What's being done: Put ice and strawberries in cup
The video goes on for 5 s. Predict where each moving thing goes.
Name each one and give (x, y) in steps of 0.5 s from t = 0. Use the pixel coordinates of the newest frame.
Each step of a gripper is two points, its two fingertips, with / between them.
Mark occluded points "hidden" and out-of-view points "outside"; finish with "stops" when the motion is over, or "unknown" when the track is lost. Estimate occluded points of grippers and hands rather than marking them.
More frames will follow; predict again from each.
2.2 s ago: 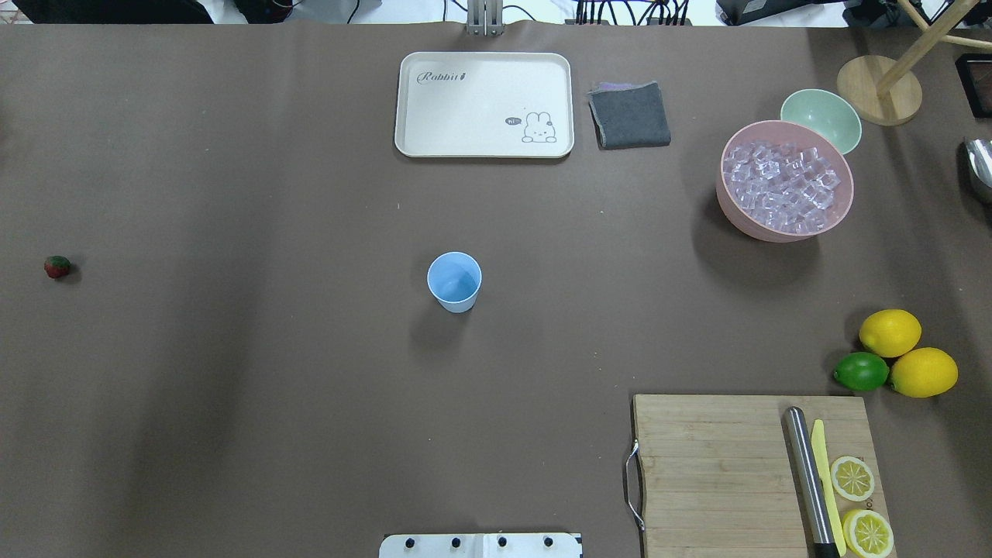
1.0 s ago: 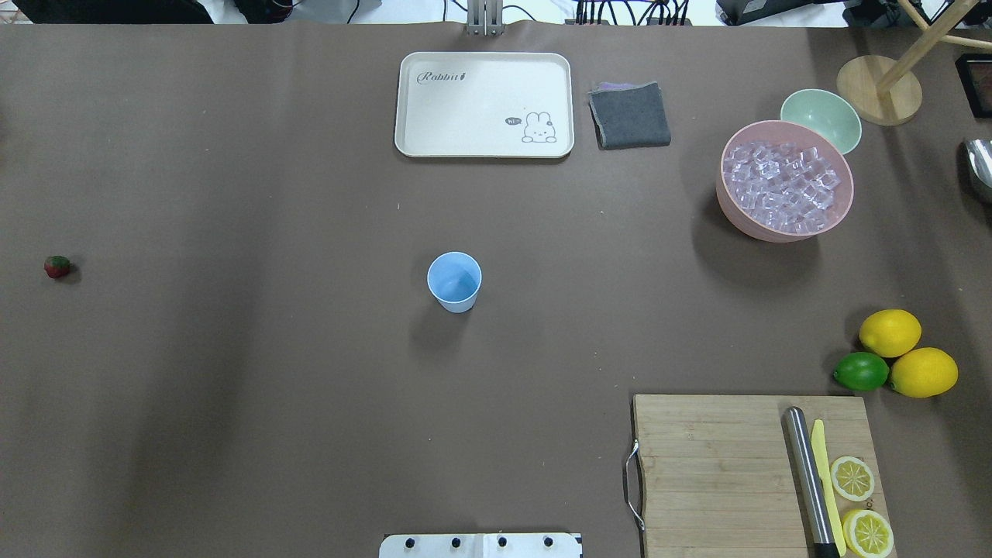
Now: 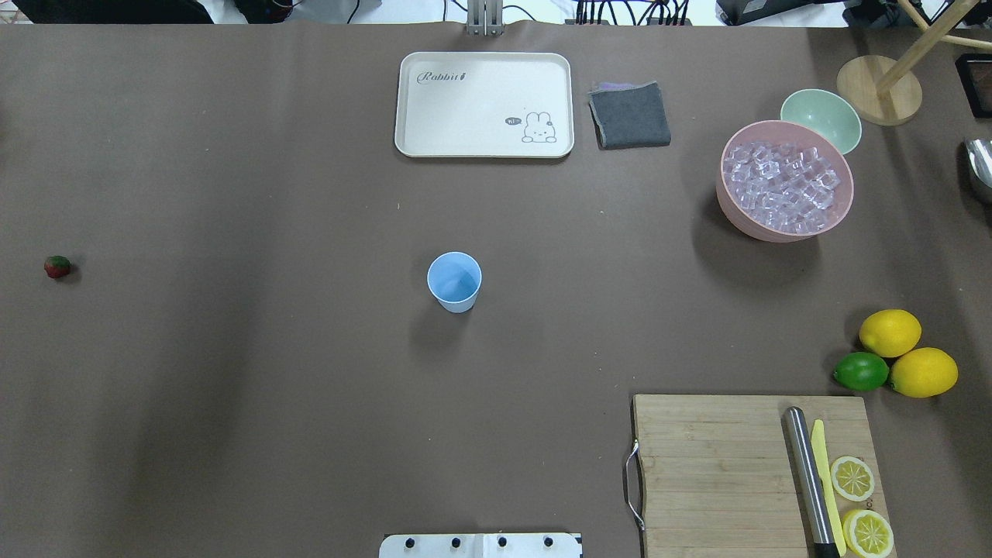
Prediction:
robot's right gripper: outside outside outside outside outside (794, 163)/(857, 162) (736, 180)/(792, 180) (733, 175)/(787, 173) (742, 176)/(795, 169) (733, 193)/(783, 186) (738, 194)/(781, 188)

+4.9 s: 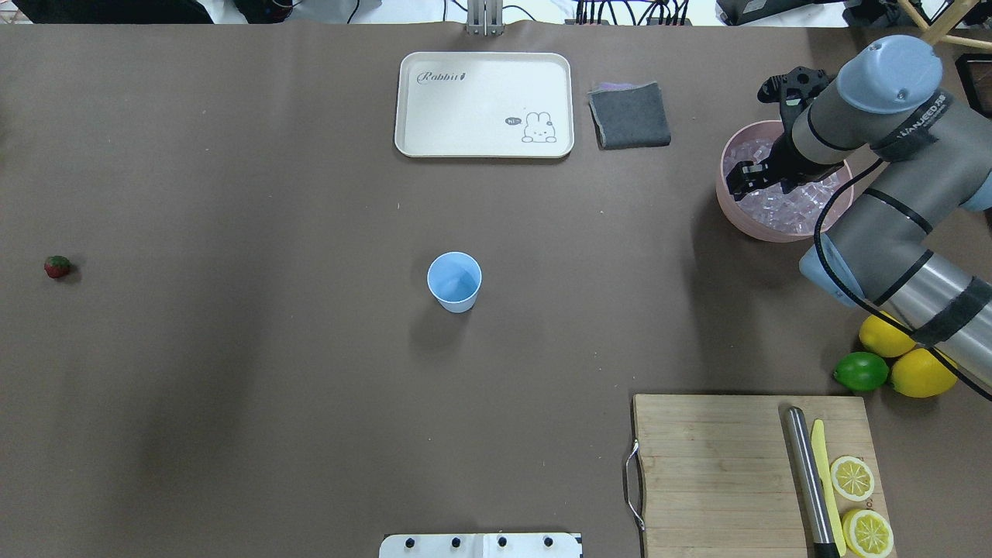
clear ice cube: (764, 192) (765, 193) (769, 185) (727, 160) (623, 173) (507, 240) (462, 277) (456, 287) stops
robot's right gripper: (736, 195)/(782, 188) (745, 195)/(777, 191) (757, 187)/(773, 185) (750, 150)/(766, 149) (585, 163)/(602, 165) (477, 240)/(494, 243) (453, 273)/(471, 275) (430, 275)/(476, 281) (471, 216)/(541, 232) (703, 128)/(769, 131) (772, 130)/(831, 125)

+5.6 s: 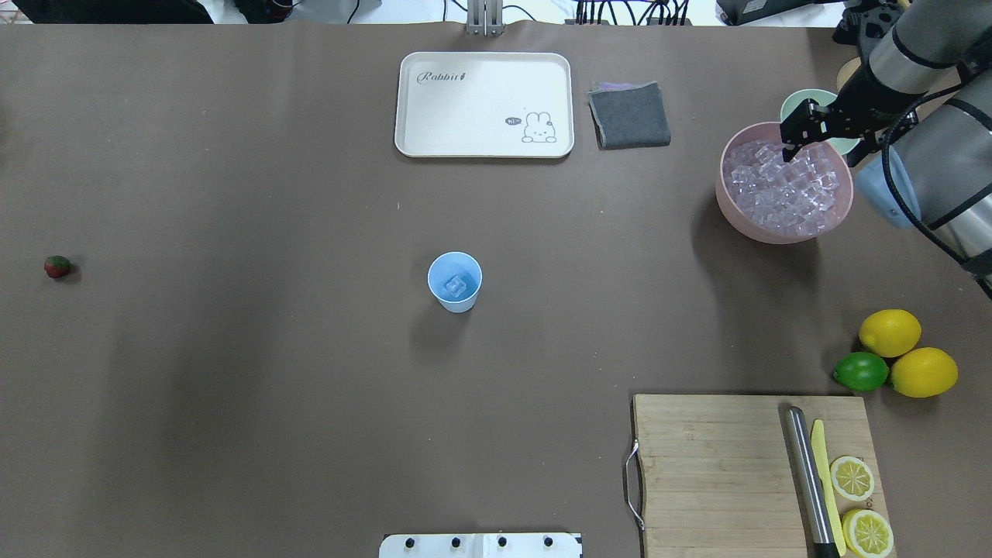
clear ice cube: (778, 219) (778, 219) (778, 219) (778, 219) (778, 219) (777, 224) (777, 222) (773, 203) (721, 169) (557, 199) (457, 245)
robot's right gripper: (785, 158)/(844, 163) (754, 195)/(813, 206) (750, 208)/(801, 220) (759, 215)/(798, 223) (757, 222)/(795, 230) (751, 231)/(788, 238) (758, 237)/(777, 240) (771, 212)/(791, 216) (715, 166)/(737, 172) (519, 204)/(541, 211) (439, 242)/(460, 247)

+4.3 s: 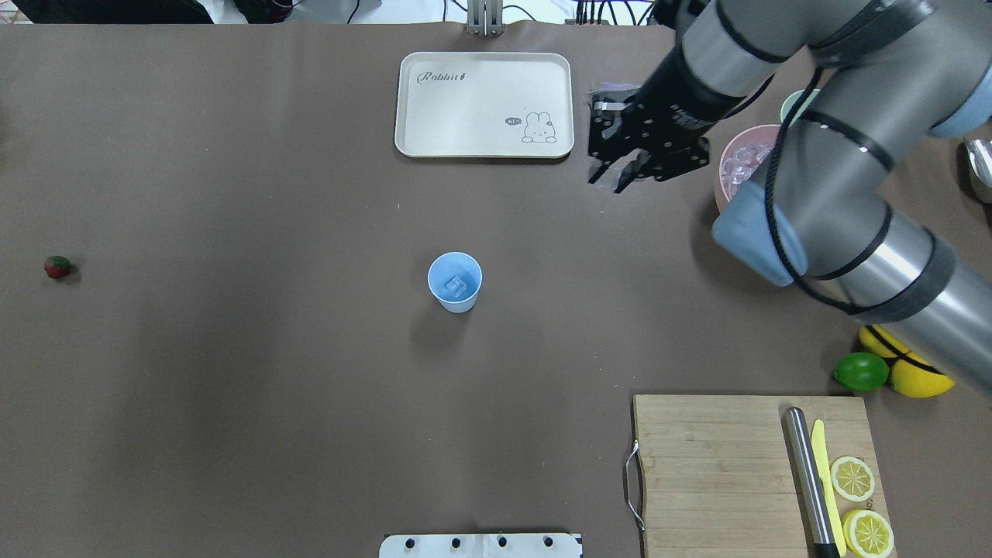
clear ice cube: (608, 178) (472, 234) (458, 255) (458, 272) (459, 283) stops
robot's right gripper: (592, 180)/(613, 188) (451, 237)/(472, 242) (439, 248)/(459, 252) (442, 272)/(462, 276) (422, 246)/(479, 262) (560, 174)/(629, 191) (763, 126)/(828, 117) (811, 136)/(877, 131) (784, 168)/(846, 157) (764, 175)/(814, 152) (775, 189)/(816, 162)

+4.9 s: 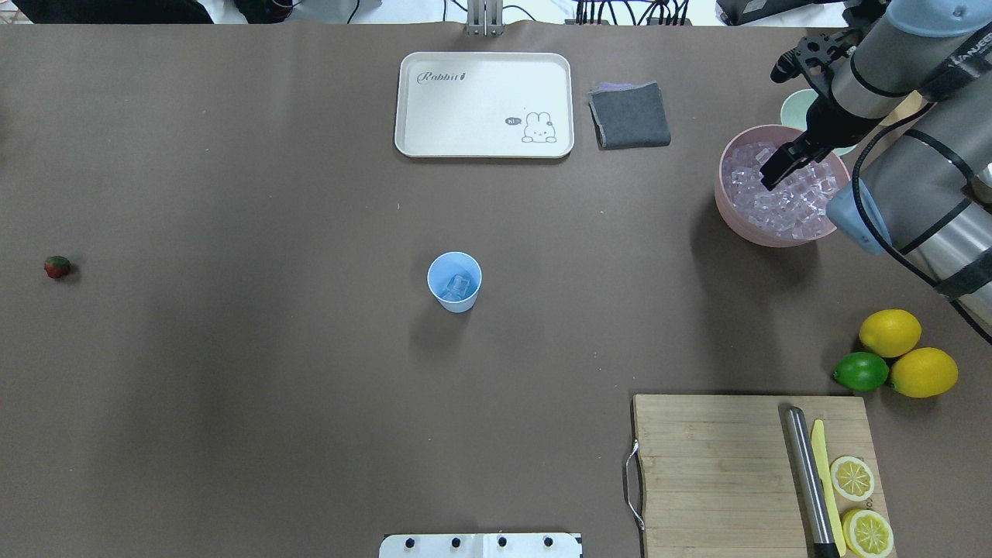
clear ice cube: (789, 203) (789, 203) (789, 203) (789, 203) (789, 203) (791, 199) (793, 194) (795, 189) (725, 184) (625, 186) (495, 241)
robot's right gripper: (768, 186)/(812, 159) (788, 196)/(826, 167) (784, 198)/(815, 175) (778, 205)/(802, 187) (778, 206)/(803, 187) (777, 212)/(802, 193) (778, 214)/(800, 197) (786, 201)/(795, 194) (765, 166)/(777, 159) (614, 188)/(630, 186) (477, 253)/(493, 253)

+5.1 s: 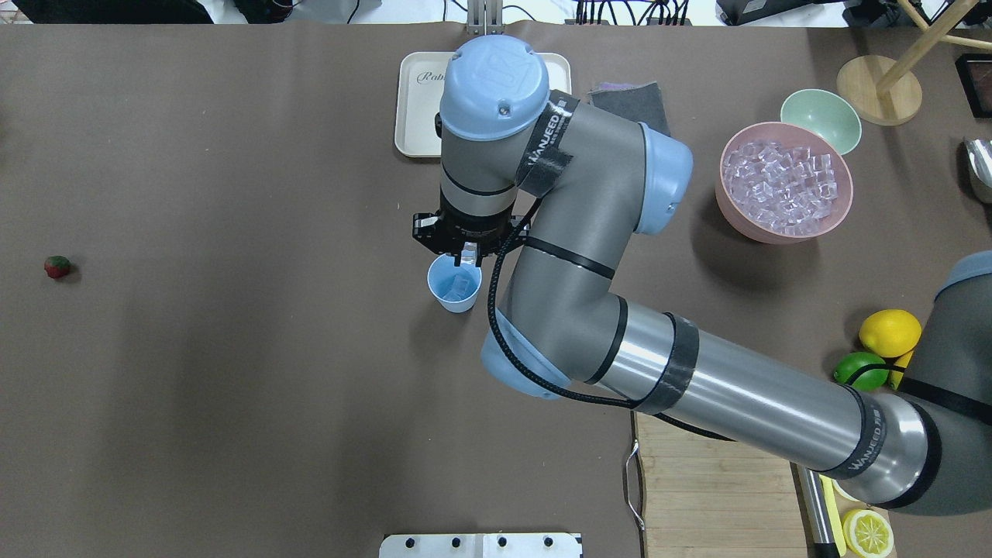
clear ice cube: (468, 254) (460, 257) (460, 270) (462, 284) stops
red strawberry: (57, 267) (57, 267) (57, 267) (57, 267) (57, 267) (57, 267) hidden hidden hidden (60, 238) (67, 164)
robot's left gripper: outside outside outside outside outside outside/(29, 218) (4, 230)/(51, 253) (27, 245)/(71, 267) (44, 254)/(76, 272) (55, 258)/(69, 266) (34, 175)/(49, 181)
robot's right gripper: (460, 260)/(476, 260) (452, 260)/(467, 261) (444, 269)/(466, 270) (435, 228)/(497, 234) (568, 197)/(636, 201) (659, 199)/(723, 197) (671, 203)/(735, 200) (672, 203)/(735, 200) (672, 203)/(735, 201) stops

